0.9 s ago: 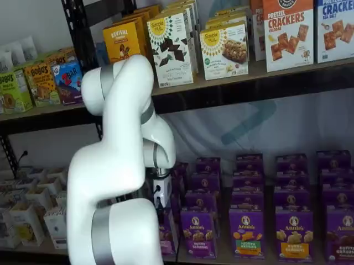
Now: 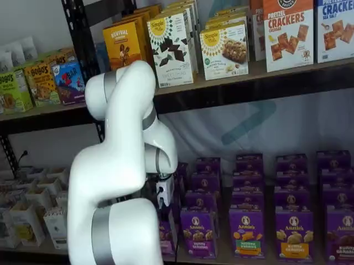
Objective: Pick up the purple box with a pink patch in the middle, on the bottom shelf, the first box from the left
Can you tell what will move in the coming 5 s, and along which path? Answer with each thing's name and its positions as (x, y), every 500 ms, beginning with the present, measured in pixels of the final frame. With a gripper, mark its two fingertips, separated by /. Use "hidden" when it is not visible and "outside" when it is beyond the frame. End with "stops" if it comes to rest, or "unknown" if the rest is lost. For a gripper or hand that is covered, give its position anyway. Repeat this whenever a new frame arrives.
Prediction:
gripper: (165, 219)/(171, 202) (164, 219)/(169, 202) (162, 224)/(167, 207) (162, 227)/(167, 210) (162, 228)/(167, 211) (162, 227)/(167, 213) (162, 227)/(166, 214) (162, 226)/(166, 215) (162, 225)/(165, 216) (162, 224)/(164, 217) (161, 225)/(163, 218)

